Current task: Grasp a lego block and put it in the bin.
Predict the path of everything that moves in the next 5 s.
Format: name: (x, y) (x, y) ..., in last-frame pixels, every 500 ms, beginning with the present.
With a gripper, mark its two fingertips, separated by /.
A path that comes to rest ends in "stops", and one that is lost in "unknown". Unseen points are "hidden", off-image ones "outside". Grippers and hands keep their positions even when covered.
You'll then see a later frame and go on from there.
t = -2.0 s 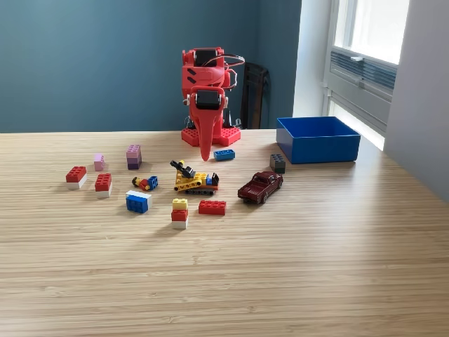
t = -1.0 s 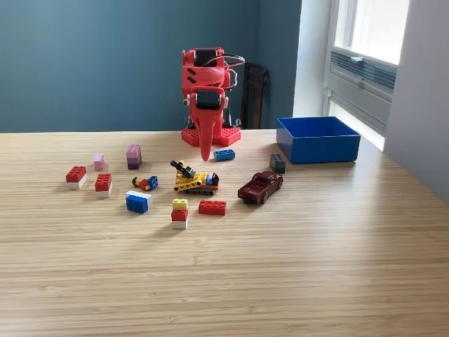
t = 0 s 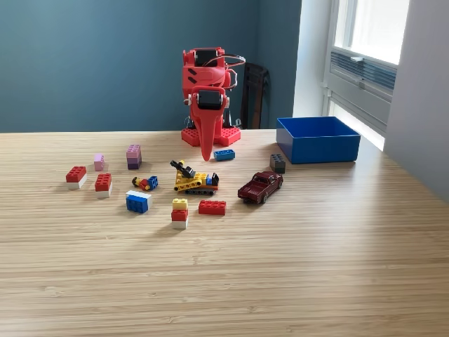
pink and purple lego stack: (134, 157) (134, 157) (134, 157) (134, 157) (134, 157) (134, 157) (134, 157) (134, 157) (134, 157) (136, 157) (144, 156)
gripper: (206, 161)/(206, 161) (206, 161)/(206, 161) (208, 161)/(208, 161) (202, 145)/(202, 144) (189, 134)/(185, 133) (173, 141)/(154, 143) (163, 139)/(137, 141) (153, 139)/(125, 140) (154, 149)/(126, 151) (157, 159)/(132, 163) (151, 163)/(144, 164)

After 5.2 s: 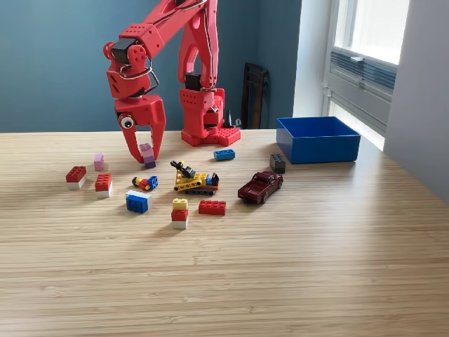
pink and purple lego stack: (147, 156) (152, 143) (212, 130) (270, 114) (310, 94) (328, 93) (325, 125) (325, 142) stops
gripper: (153, 163)/(146, 164) (157, 150)/(151, 152) (198, 134)/(195, 136) (279, 118)/(282, 121) (307, 99)/(312, 101) (331, 101)/(336, 101) (323, 126)/(329, 129) (321, 127)/(339, 134) (331, 94)/(331, 94) (262, 127)/(262, 127) (240, 142)/(240, 142)

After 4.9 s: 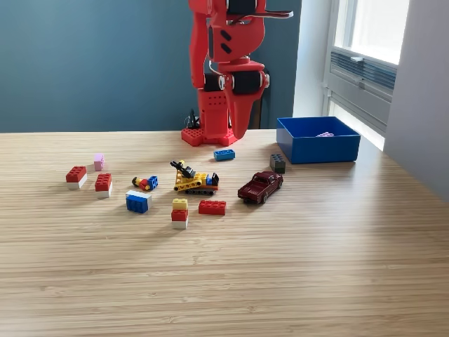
gripper: (240, 140)/(240, 140) (239, 143)/(239, 143) (237, 144)/(237, 144) (220, 149)/(220, 149) (191, 149)/(191, 149) (159, 149)/(159, 149) (134, 146)/(134, 146) (117, 148)/(117, 148) (103, 148)/(100, 148) (102, 149)/(85, 149) (109, 169)/(93, 171)

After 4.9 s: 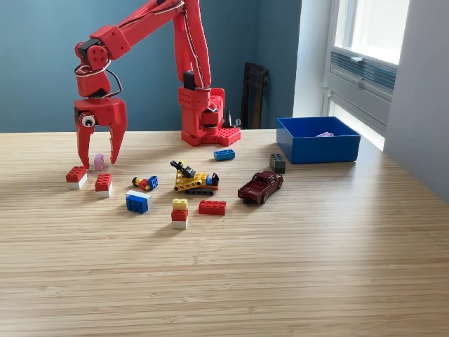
pink and purple lego stack: (325, 142) (325, 142) (325, 142) (325, 142) (325, 142) (325, 142) (325, 142) (335, 143) stops
small pink lego brick: (99, 162) (105, 160) (122, 147) (188, 131) (275, 119) (306, 109) (311, 124) hidden hidden hidden hidden
gripper: (110, 167)/(93, 170) (108, 167)/(104, 167) (122, 153)/(118, 154) (194, 136)/(193, 137) (288, 123)/(290, 124) (309, 109)/(312, 109) (309, 128)/(312, 129) (305, 124)/(319, 129) (316, 100)/(316, 100) (262, 115)/(262, 115) (256, 120)/(256, 120)

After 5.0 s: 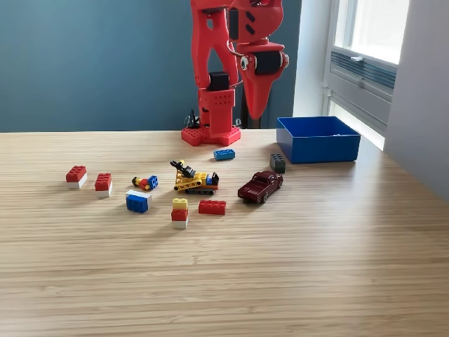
yellow, red and white lego stack: (180, 213) (180, 213) (180, 213) (180, 213) (180, 213) (180, 213) (180, 213) (180, 213) (181, 211) (184, 205) (223, 156)
gripper: (256, 120)/(256, 120) (252, 126)/(252, 126) (240, 133)/(240, 133) (216, 143)/(216, 143) (196, 145)/(196, 145) (180, 180)/(176, 186) (178, 198)/(172, 207) (179, 209)/(174, 219) (180, 219)/(177, 223) (184, 219)/(181, 223) (214, 170)/(213, 172)

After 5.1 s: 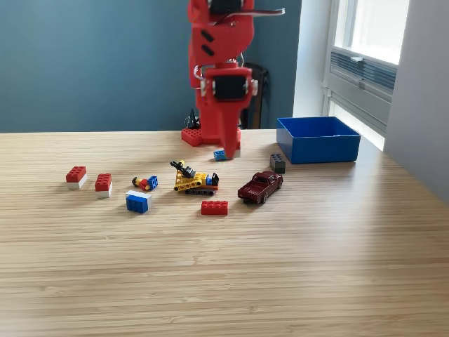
yellow, red and white lego stack: (232, 144) (304, 108) (321, 107) (323, 118) hidden hidden hidden hidden hidden hidden hidden
gripper: (230, 156)/(230, 158) (302, 119)/(306, 121) (317, 112)/(322, 114) (317, 132)/(322, 134) (320, 126)/(339, 134) (320, 123)/(320, 123) (262, 132)/(262, 132) (255, 134)/(255, 134) (256, 134)/(256, 134) (241, 136)/(241, 136) (172, 144)/(172, 144)

